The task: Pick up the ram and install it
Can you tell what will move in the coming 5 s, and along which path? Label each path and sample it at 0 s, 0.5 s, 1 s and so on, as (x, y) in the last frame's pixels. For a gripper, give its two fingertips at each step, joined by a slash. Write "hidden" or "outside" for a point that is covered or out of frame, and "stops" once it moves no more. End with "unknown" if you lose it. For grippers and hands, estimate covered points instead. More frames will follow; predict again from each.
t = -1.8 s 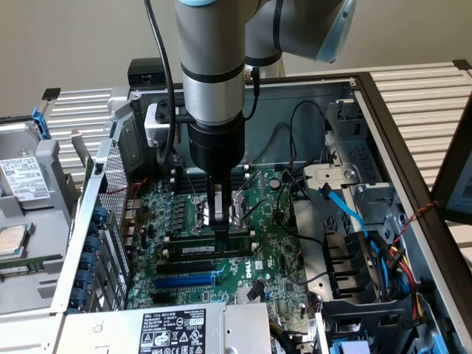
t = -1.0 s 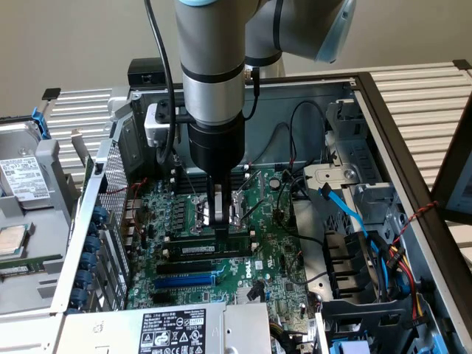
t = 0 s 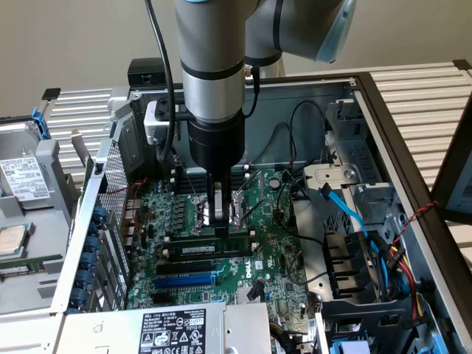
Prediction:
black robot gripper: (222, 237)/(222, 235) (222, 237)/(222, 235) (223, 237)/(223, 234) (226, 237)/(226, 234) (228, 237)/(228, 234) (230, 237)/(230, 234) stops

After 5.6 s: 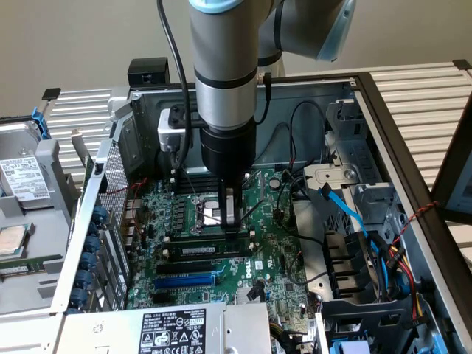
black robot gripper: (232, 240)/(232, 237) (222, 239)/(222, 236) (213, 238)/(213, 236) (205, 238)/(205, 235) (200, 239)/(200, 236) (195, 239)/(195, 236) (195, 241)/(195, 238) (195, 242)/(195, 239) (195, 236)/(195, 233) (195, 231)/(195, 228) (198, 231)/(198, 229)

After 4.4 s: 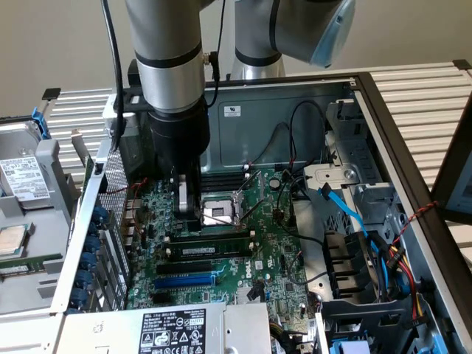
black robot gripper: (194, 231)/(194, 228) (197, 231)/(197, 228) (198, 232)/(198, 229) (198, 232)/(198, 229) (200, 231)/(200, 228) (202, 230)/(202, 227) (204, 229)/(204, 226) (204, 228)/(204, 225) (204, 228)/(205, 225) (204, 227)/(205, 225) (203, 223)/(205, 221)

